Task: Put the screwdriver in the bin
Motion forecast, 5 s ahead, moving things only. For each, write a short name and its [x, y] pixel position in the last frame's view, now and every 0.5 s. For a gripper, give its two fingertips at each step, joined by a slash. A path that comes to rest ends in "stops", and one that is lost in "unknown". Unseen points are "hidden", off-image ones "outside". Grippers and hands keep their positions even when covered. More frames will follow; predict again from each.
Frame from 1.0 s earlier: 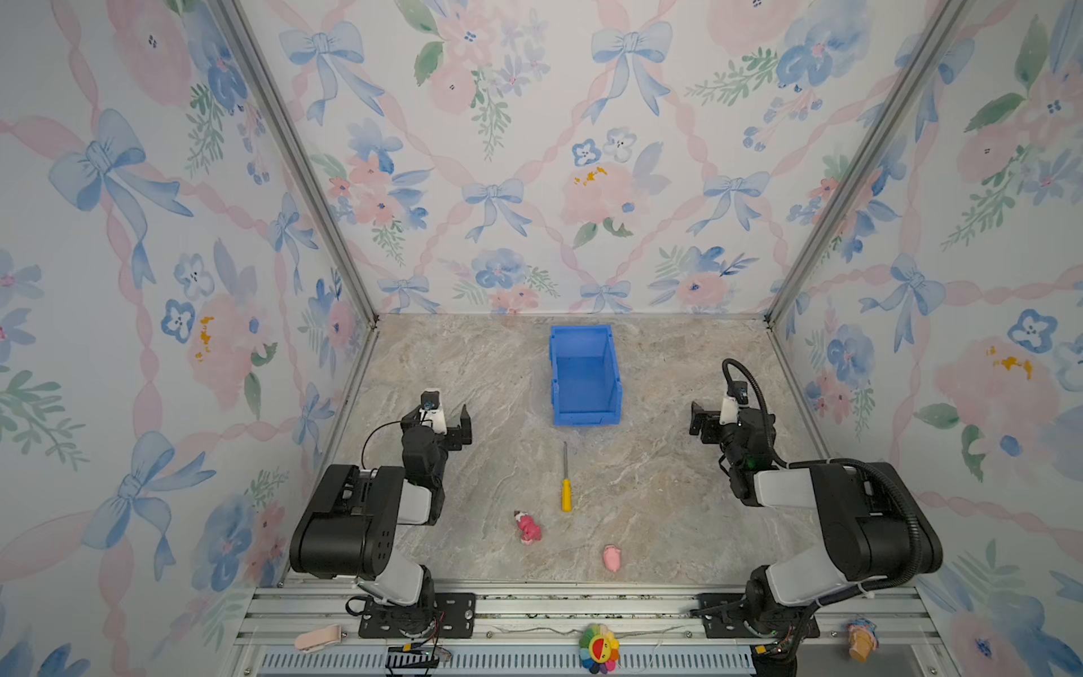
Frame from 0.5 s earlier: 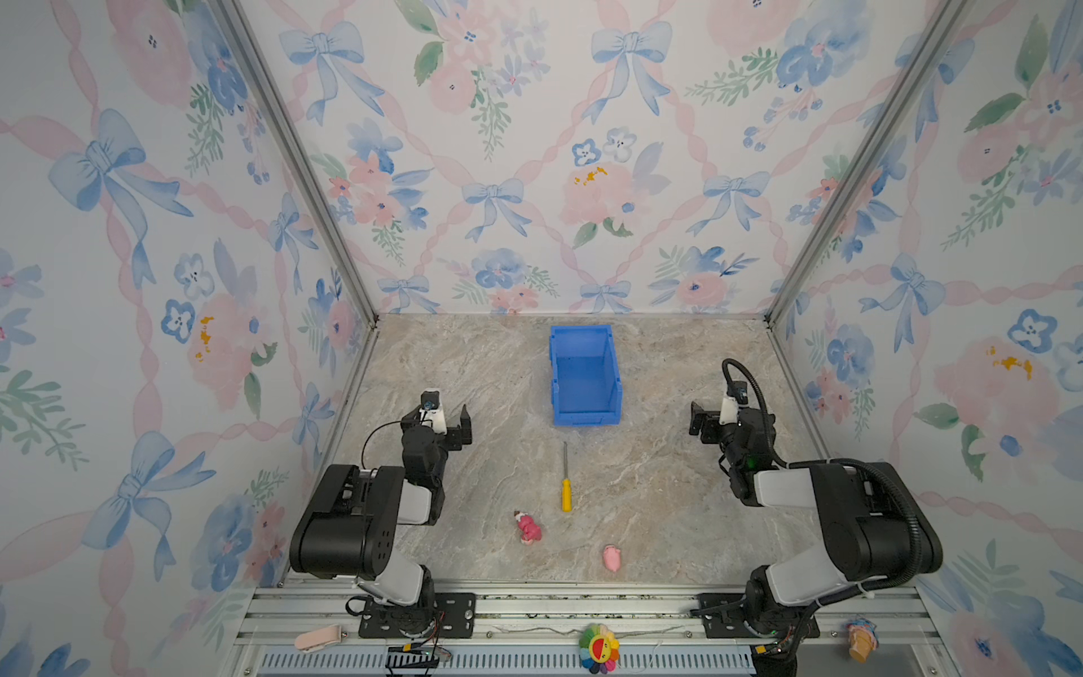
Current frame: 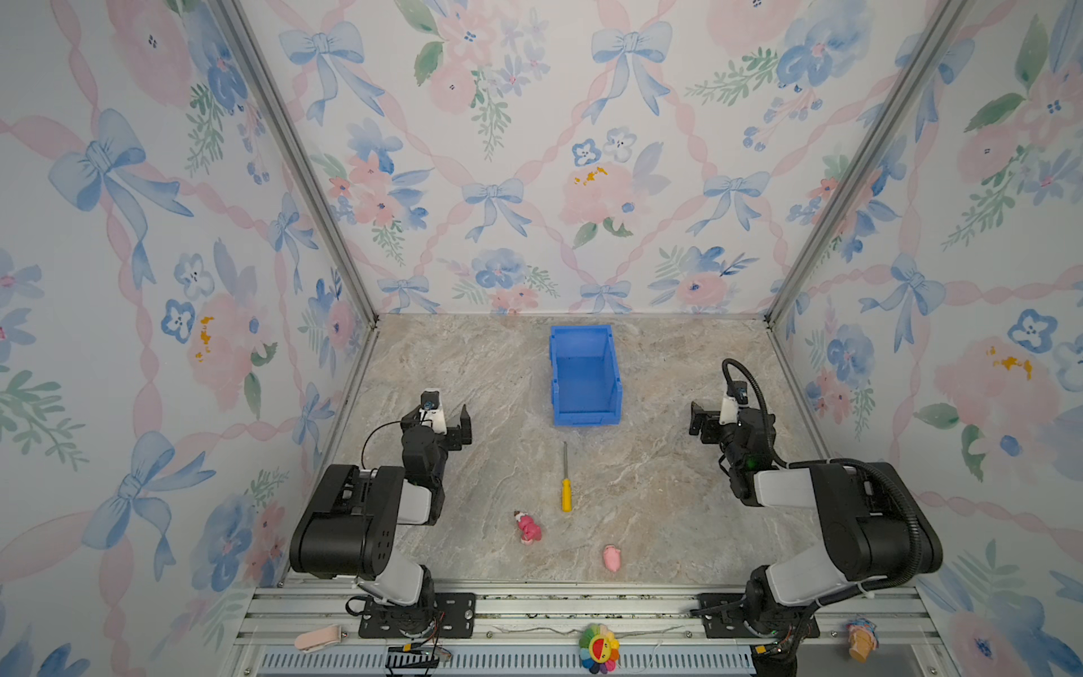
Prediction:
left gripper: [420, 406]/[465, 405] [418, 406]/[465, 405] [407, 401]/[453, 397] [405, 397]/[453, 392] [432, 388]/[481, 385] [493, 426]/[532, 433] [545, 476]/[578, 480] [556, 490]/[585, 492] [564, 492]/[578, 493] [565, 487]/[577, 487] [571, 461]/[582, 461]
right gripper: [694, 401]/[738, 401] [696, 401]/[739, 401] [697, 396]/[742, 396] [692, 391]/[739, 391] [689, 406]/[734, 407] [680, 423]/[712, 428] [662, 439]/[683, 454] [657, 439]/[675, 457] [662, 437]/[681, 456] [666, 431]/[685, 451] [669, 428]/[687, 449]

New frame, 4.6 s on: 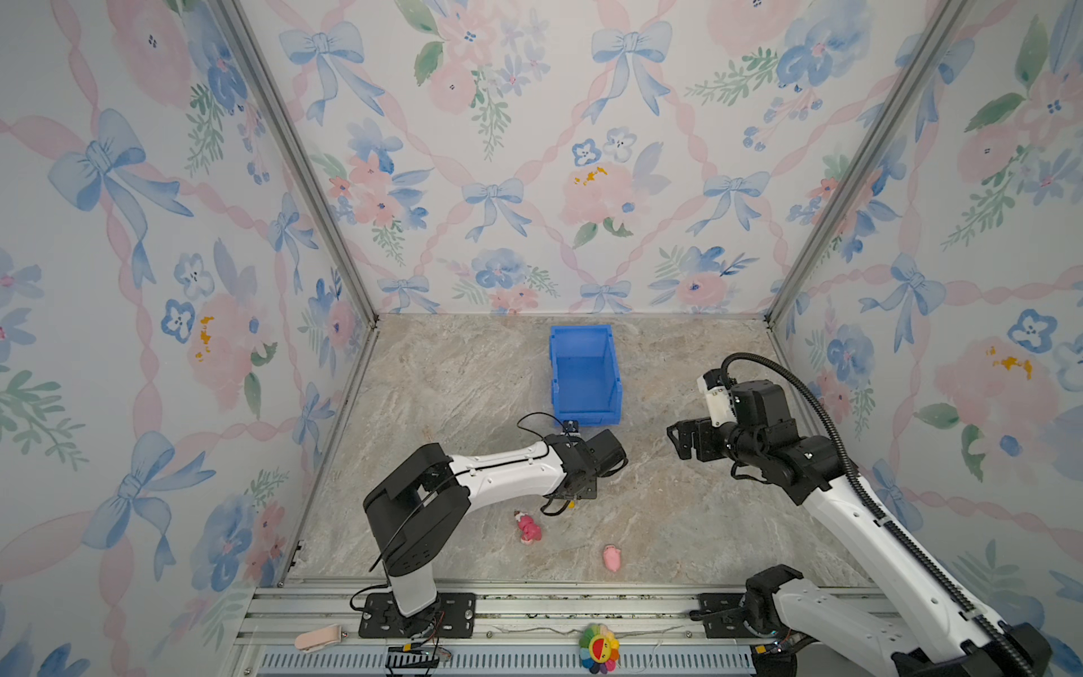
yellow-handled screwdriver: [570, 474] hidden hidden hidden hidden hidden [589, 389] stops
left gripper: [565, 486]/[577, 486] [572, 454]/[584, 454] [579, 423]/[591, 423] [585, 391]/[597, 391] [585, 398]/[597, 398] [581, 399]/[603, 399] [580, 390]/[610, 391] [560, 403]/[596, 406] [503, 428]/[547, 429] [430, 447]/[482, 445] [422, 429]/[470, 426]
right gripper: [667, 430]/[685, 450] [669, 428]/[688, 449] [671, 425]/[690, 447] [674, 423]/[692, 445] [675, 423]/[693, 445] [679, 422]/[697, 445] [682, 420]/[699, 445] [694, 421]/[711, 446] [711, 429]/[737, 447] [728, 442]/[768, 449] [710, 427]/[753, 431]

